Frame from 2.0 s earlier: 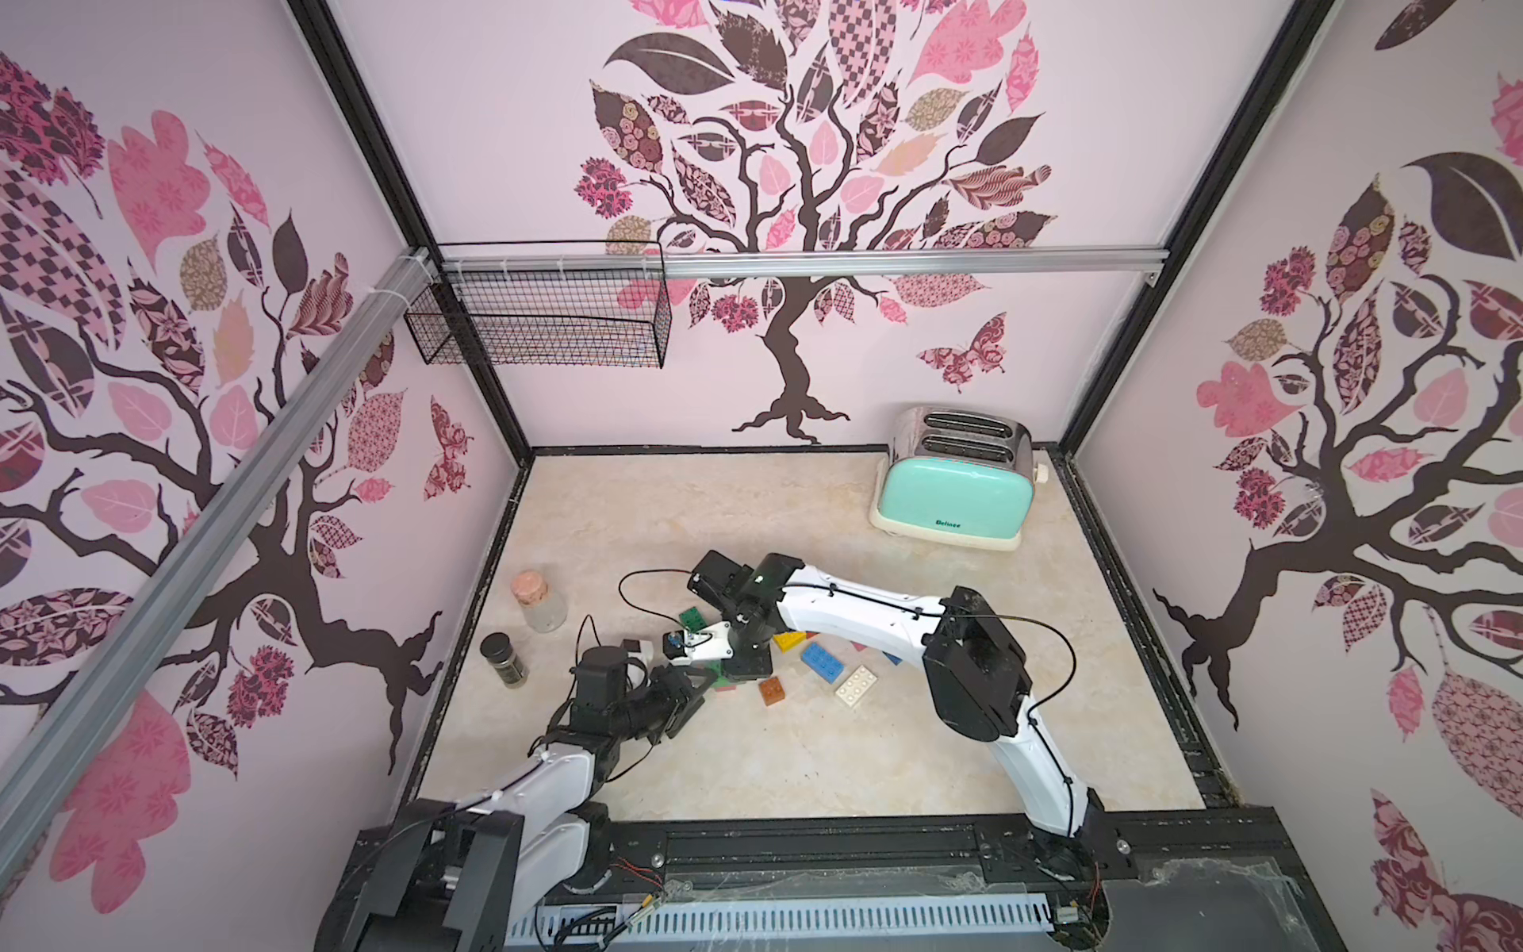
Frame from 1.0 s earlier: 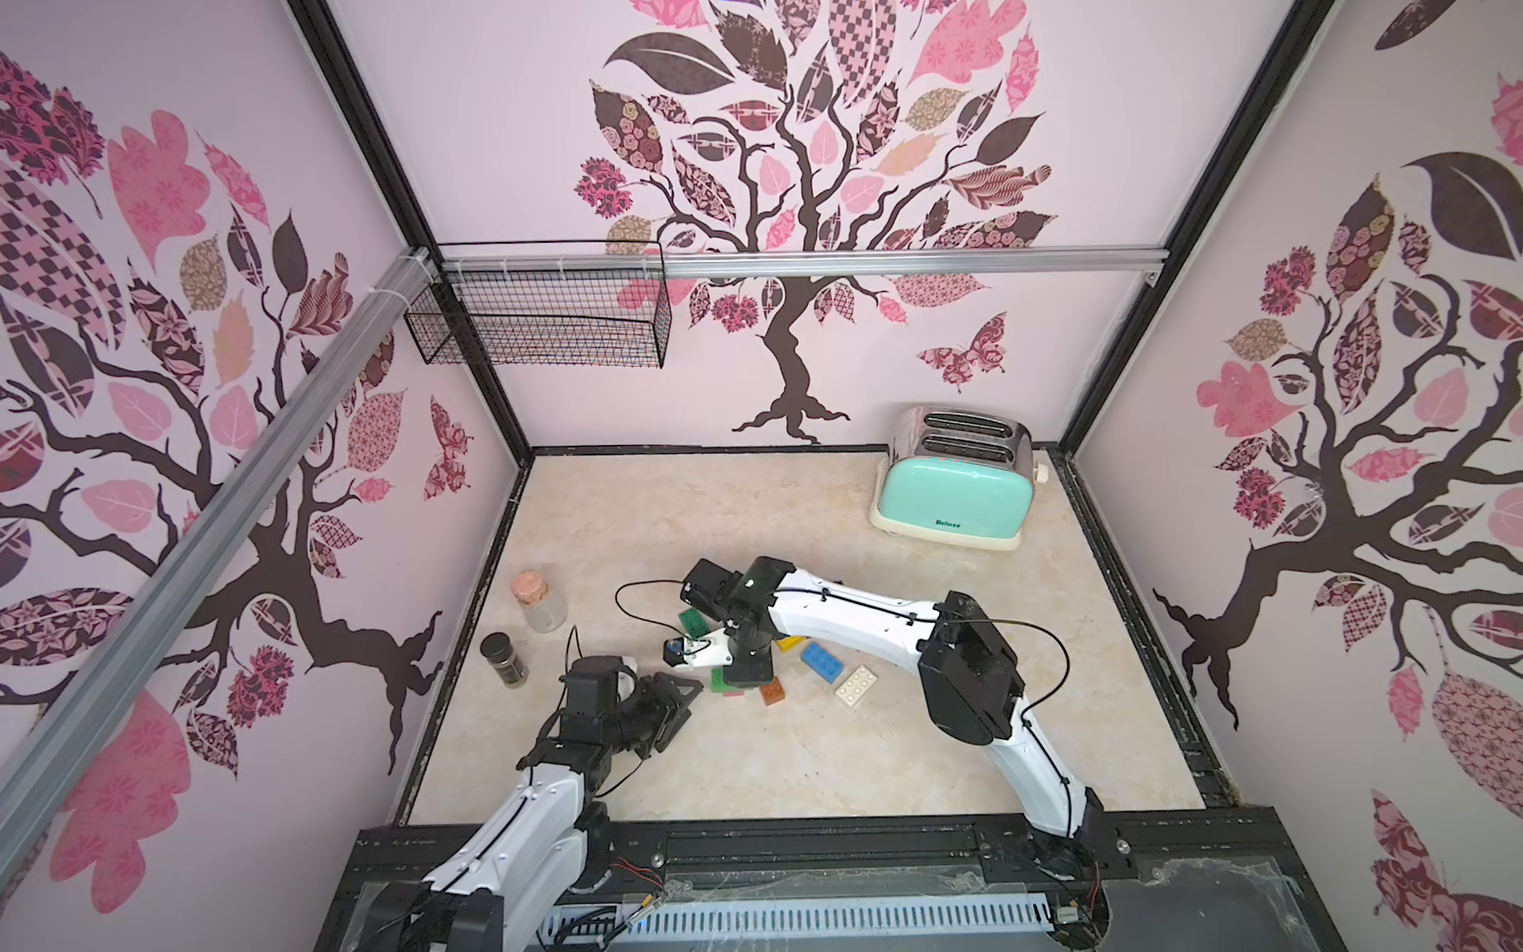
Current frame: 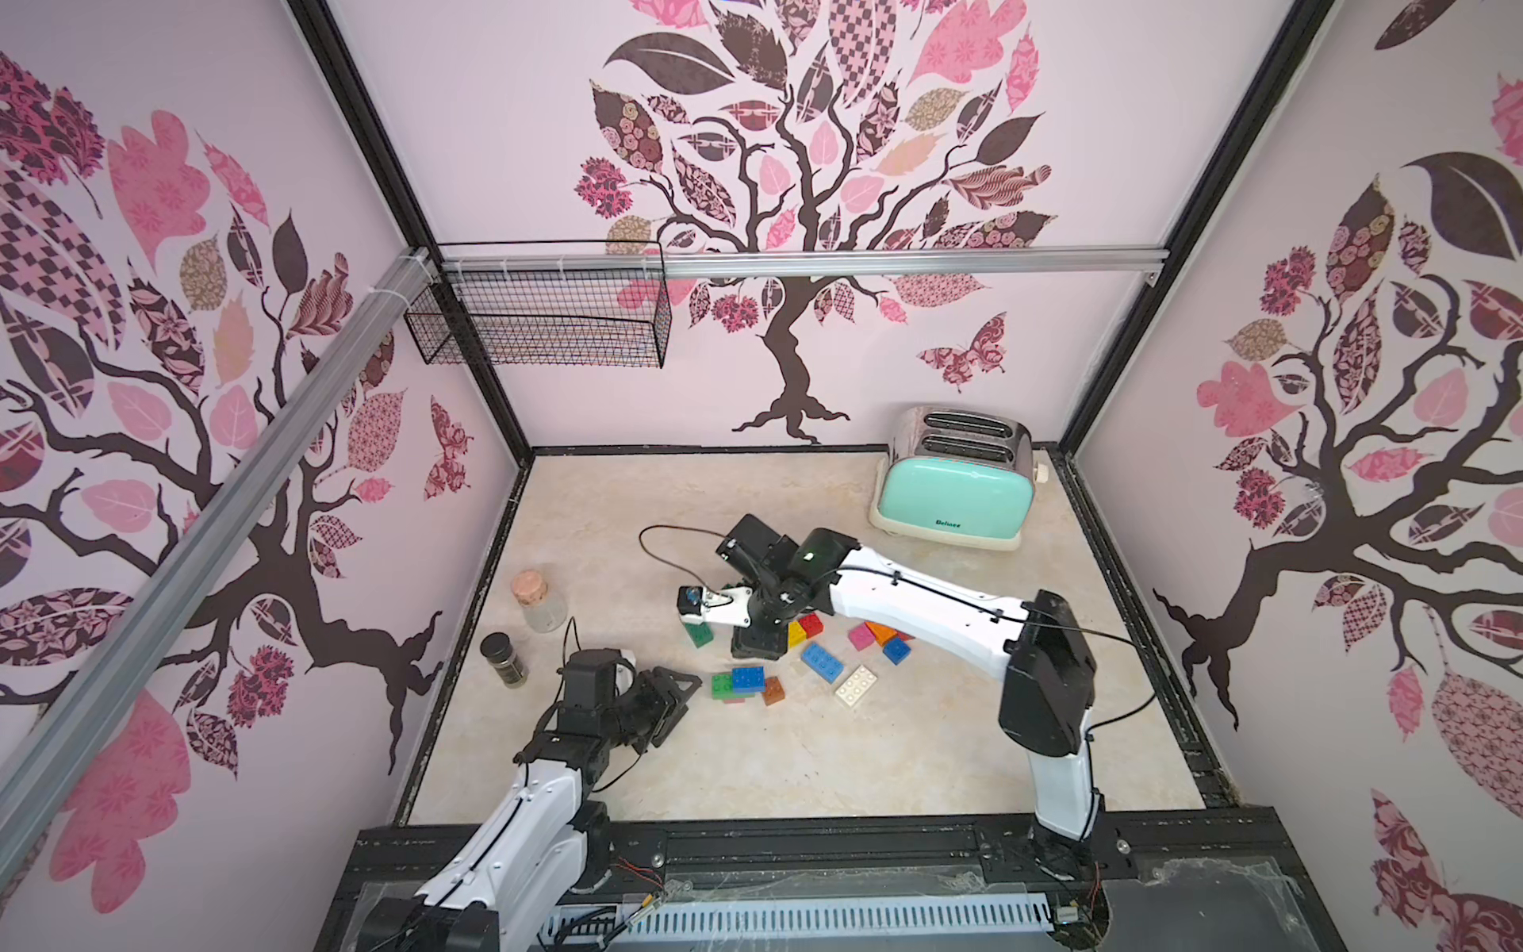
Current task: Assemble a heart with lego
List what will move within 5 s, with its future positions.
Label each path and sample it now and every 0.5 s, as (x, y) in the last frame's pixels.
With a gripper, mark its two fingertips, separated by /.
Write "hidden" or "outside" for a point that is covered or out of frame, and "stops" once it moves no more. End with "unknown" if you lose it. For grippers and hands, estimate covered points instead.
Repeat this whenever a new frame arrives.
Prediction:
yellow lego brick: (788, 635) (788, 635) (788, 635) (788, 635) (784, 635) hidden hidden (781, 628) (769, 611) (727, 656) (705, 681)
robot's left gripper: (686, 706)/(699, 681) (683, 690)/(699, 668) (682, 694)/(699, 671) (680, 692)/(698, 670) (680, 692)/(697, 670) (678, 693)/(696, 671) (678, 694)/(695, 672) (678, 693)/(695, 671) (672, 689)/(688, 666) (651, 680)/(663, 654) (652, 681)/(663, 655)
robot's right gripper: (736, 650)/(737, 614) (797, 596)/(813, 575) (807, 643)/(828, 625) (787, 651)/(808, 635) (779, 645)/(800, 627) (764, 640)/(783, 617) (775, 640)/(795, 620) (779, 640)/(792, 627) (776, 628)/(787, 613) (720, 661)/(723, 641) (714, 693)/(713, 672)

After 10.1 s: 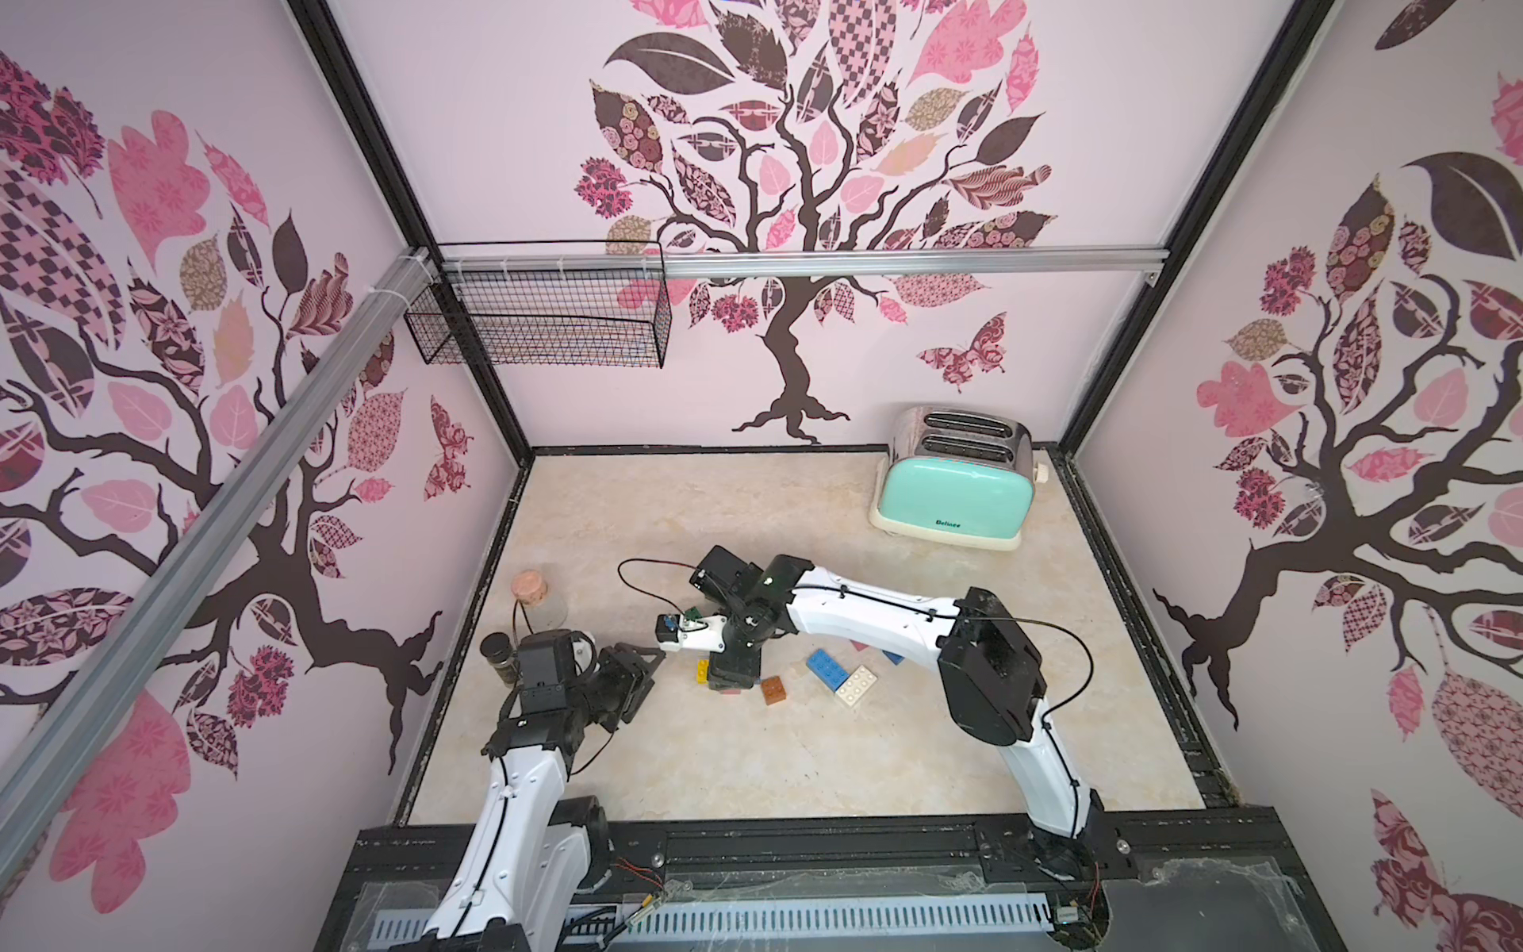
light blue lego brick: hidden hidden hidden (759, 607) (759, 607) hidden (771, 647) (762, 658) (755, 659) stops
robot's left gripper: (652, 680)/(663, 654) (664, 684)/(677, 659) (669, 689)/(682, 664) (669, 686)/(682, 661) (669, 687)/(682, 662) (676, 694)/(690, 669) (694, 690)/(709, 667) stops
robot's right gripper: (712, 683)/(713, 646) (739, 594)/(754, 562) (742, 604)/(760, 578) (740, 603)/(755, 580) (743, 606)/(752, 591) (772, 637)/(778, 620) (759, 655)/(760, 635) (749, 669)/(749, 649) (739, 670)/(739, 650) stops

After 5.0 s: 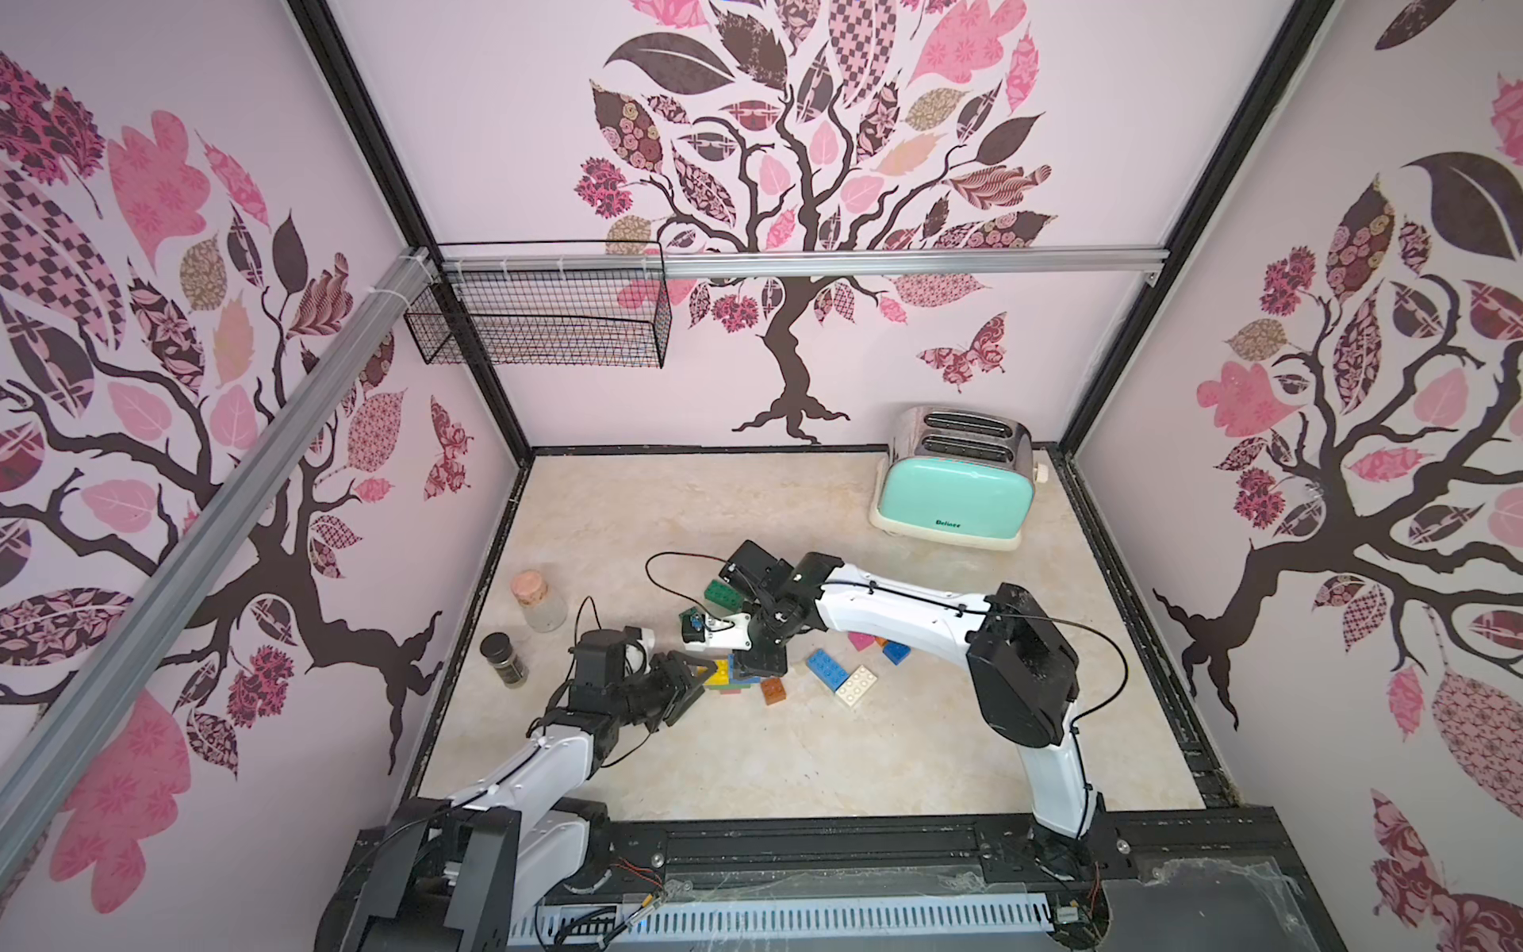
robot's left gripper: (703, 688)/(715, 668) (703, 688)/(715, 668) (702, 689)/(714, 669) (693, 681)/(706, 659) (677, 685)/(689, 661) stops
robot's right gripper: (734, 675)/(733, 655) (734, 676)/(733, 656) (734, 676)/(733, 656) (734, 677)/(733, 657) (736, 688)/(734, 658) (722, 675)/(722, 637) (721, 589)/(738, 559) (714, 602)/(732, 573) (718, 601)/(733, 580) (722, 600)/(731, 585) (756, 625)/(764, 610)

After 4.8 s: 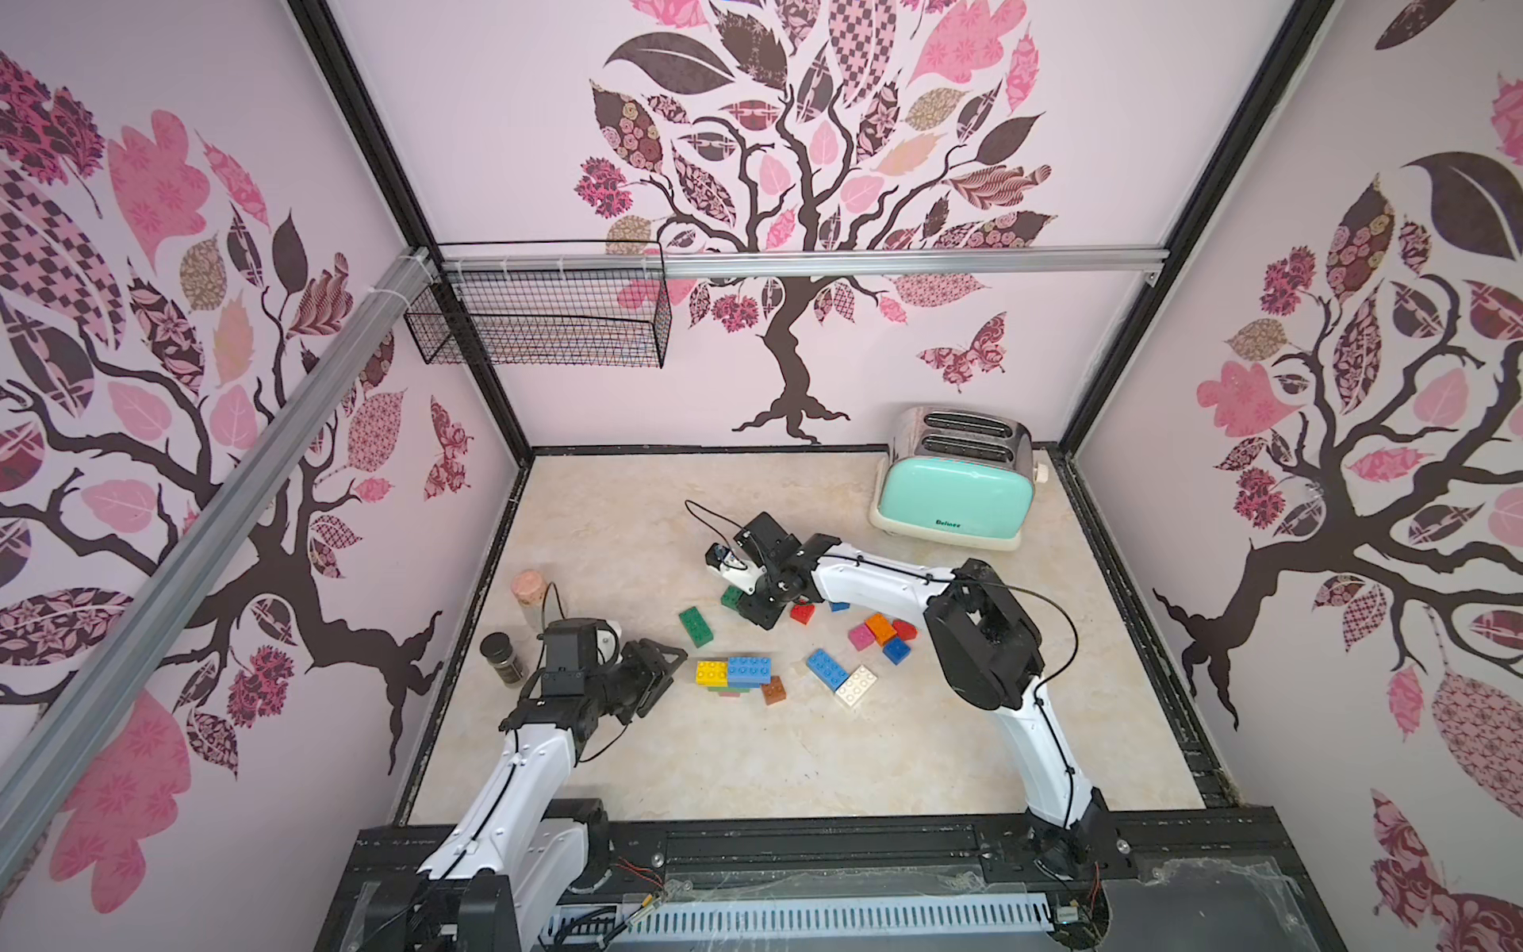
dark green lego brick: (740, 600) (755, 613) (761, 619) (761, 619) (761, 619) (761, 619) (761, 619) (760, 608) (736, 613) (702, 650) (706, 658)
robot's left gripper: (672, 677)/(685, 655) (671, 676)/(685, 653) (671, 677)/(685, 655) (671, 678)/(685, 656) (671, 678)/(685, 656) (671, 678)/(685, 656) (671, 679)/(685, 656) (669, 677)/(683, 655) (653, 671)/(666, 647) (638, 672)/(649, 647) (639, 672)/(650, 647)
robot's right gripper: (739, 609)/(747, 594) (763, 632)/(774, 611) (763, 630)/(771, 612) (760, 625)/(769, 606) (761, 625)/(769, 608) (762, 625)/(769, 607) (762, 622)/(770, 605) (762, 611)/(769, 596) (748, 607)/(754, 590) (704, 657)/(707, 638) (706, 664)/(709, 645)

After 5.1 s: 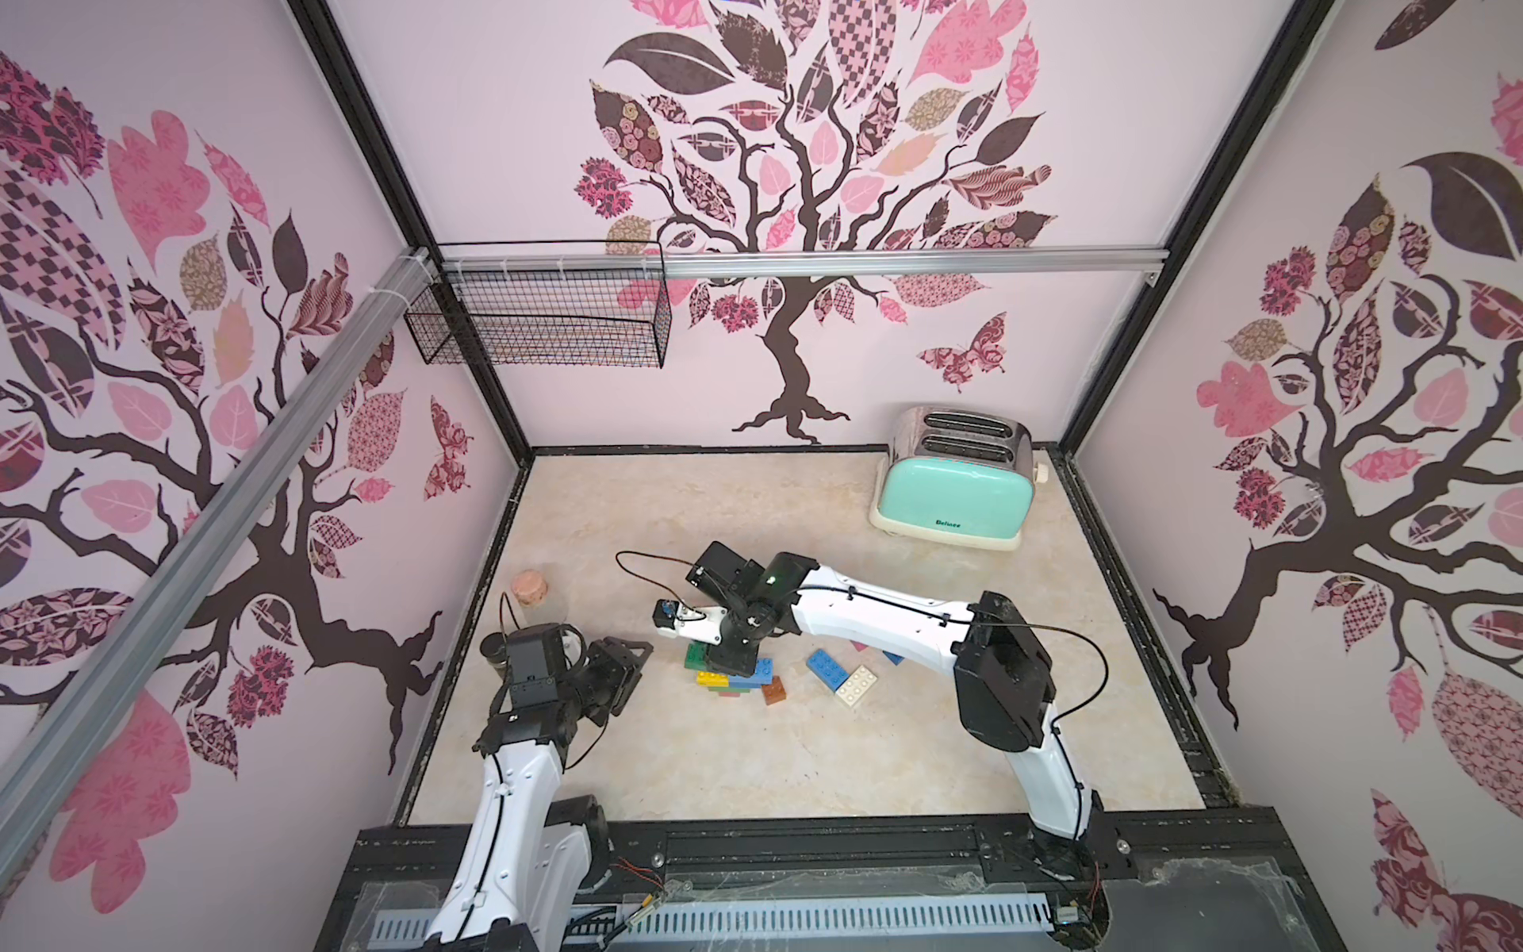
robot's left gripper: (639, 672)/(650, 647) (639, 670)/(650, 646) (639, 671)/(650, 646) (639, 671)/(650, 646) (639, 670)/(650, 645) (639, 670)/(650, 645) (641, 670)/(652, 645) (657, 674)/(670, 649) (678, 685)/(693, 661) stops
robot's right gripper: (707, 666)/(710, 646) (708, 673)/(710, 653) (706, 674)/(708, 654) (710, 677)/(710, 657) (712, 675)/(713, 655) (715, 679)/(716, 659) (723, 692)/(723, 662) (723, 654)/(729, 618) (790, 609)/(804, 582) (789, 612)/(803, 587) (796, 614)/(806, 595)

